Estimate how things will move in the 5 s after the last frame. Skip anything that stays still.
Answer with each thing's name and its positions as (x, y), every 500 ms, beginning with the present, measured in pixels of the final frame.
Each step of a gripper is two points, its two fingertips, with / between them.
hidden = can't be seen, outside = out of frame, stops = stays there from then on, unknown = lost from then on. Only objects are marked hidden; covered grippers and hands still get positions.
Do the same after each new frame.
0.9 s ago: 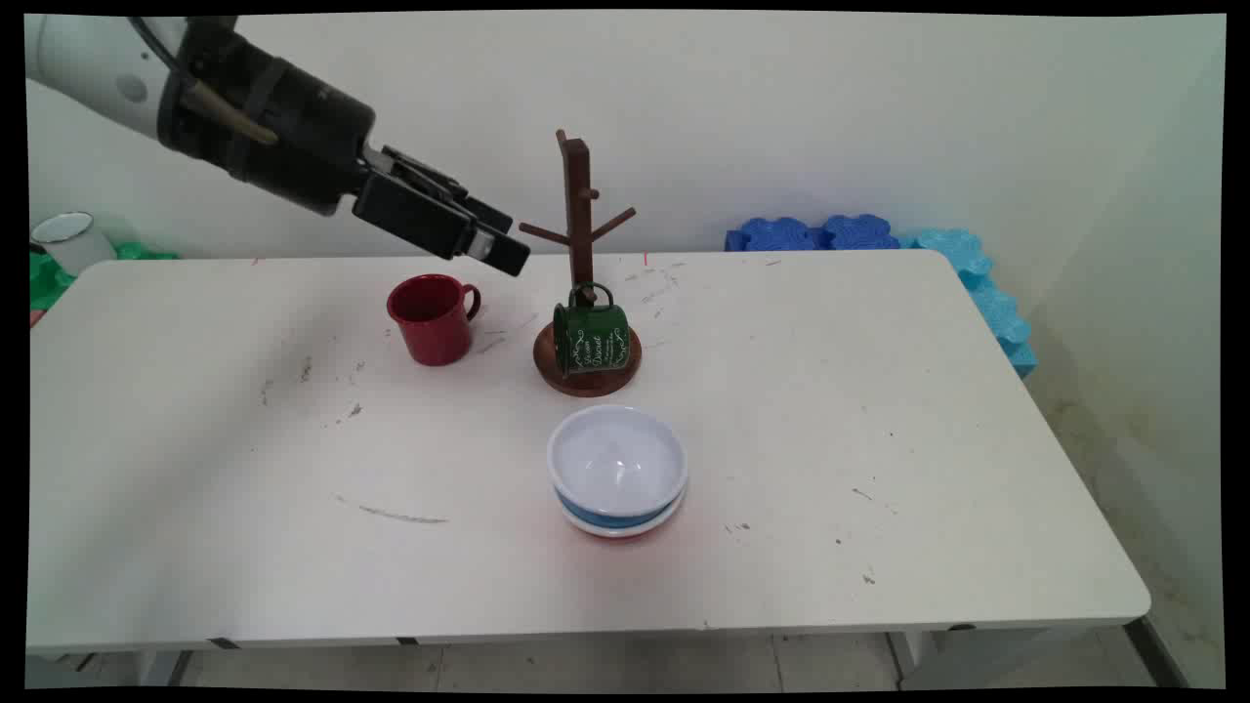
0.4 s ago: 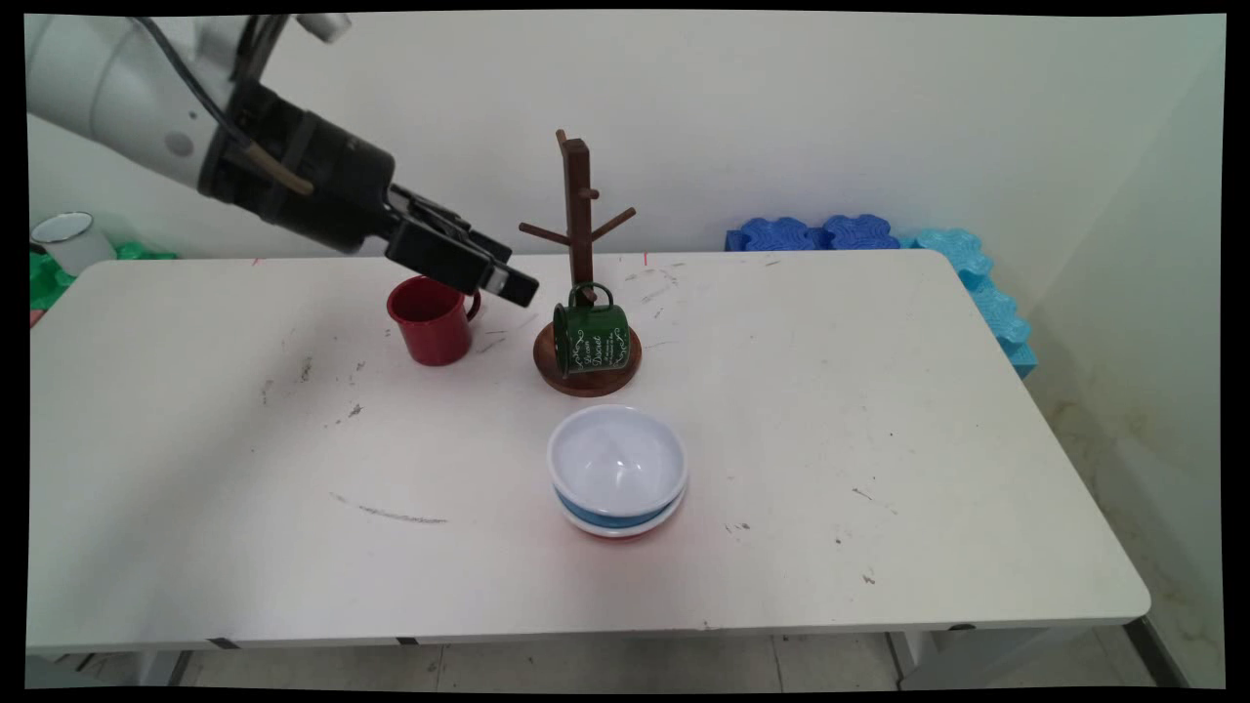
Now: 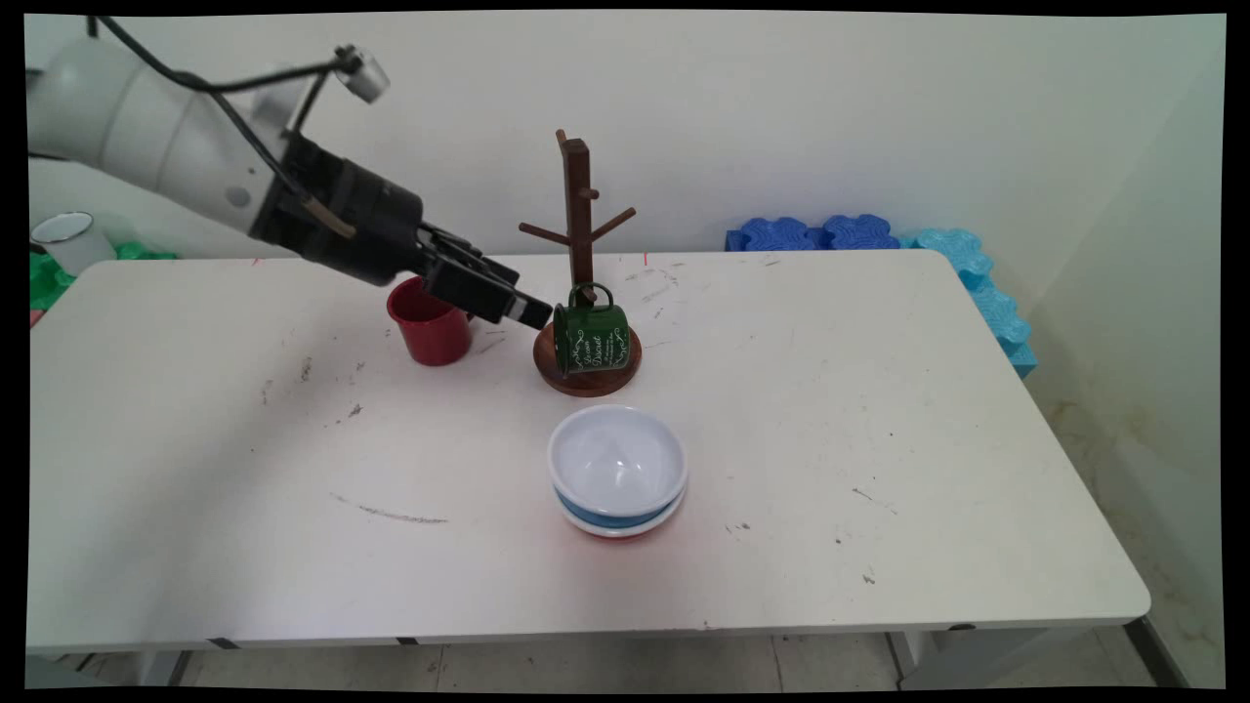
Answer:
green patterned mug: (592, 334) (592, 334) (592, 334) (592, 334) (592, 334) (597, 333) (609, 332) (614, 331) (620, 330) stops
black robot gripper: (547, 318)/(518, 279) (559, 339)/(528, 301) (572, 354)/(540, 316) (587, 360)/(555, 321) (606, 364)/(575, 324) (614, 362)/(591, 336) (611, 357)/(603, 348) (616, 356)/(608, 346) stops

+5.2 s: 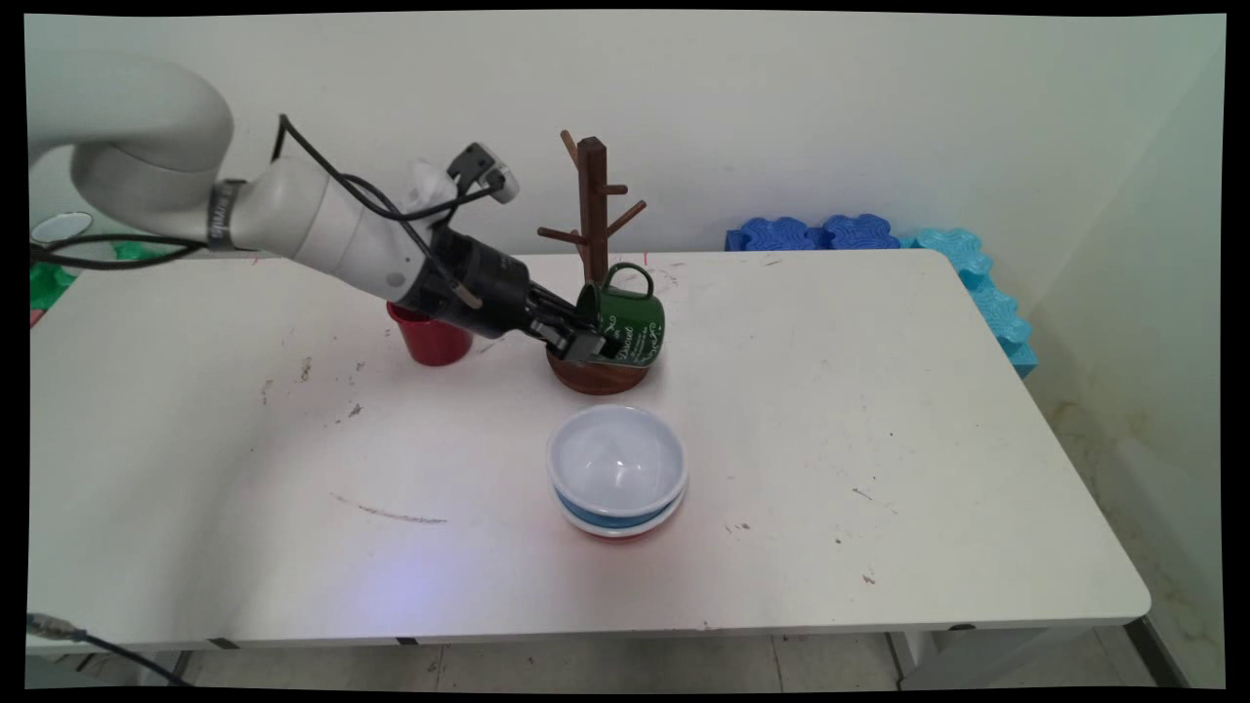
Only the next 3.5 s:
green patterned mug: (623, 322) (577, 328) (531, 333) (486, 339) (456, 357) (431, 372) (411, 384) (400, 391)
black robot gripper: (617, 350)/(611, 340) (567, 355)/(563, 344) (517, 360)/(516, 349) (468, 367)/(468, 355) (434, 387)/(434, 375) (406, 401)/(408, 389) (385, 411)/(387, 399) (375, 417)/(377, 405)

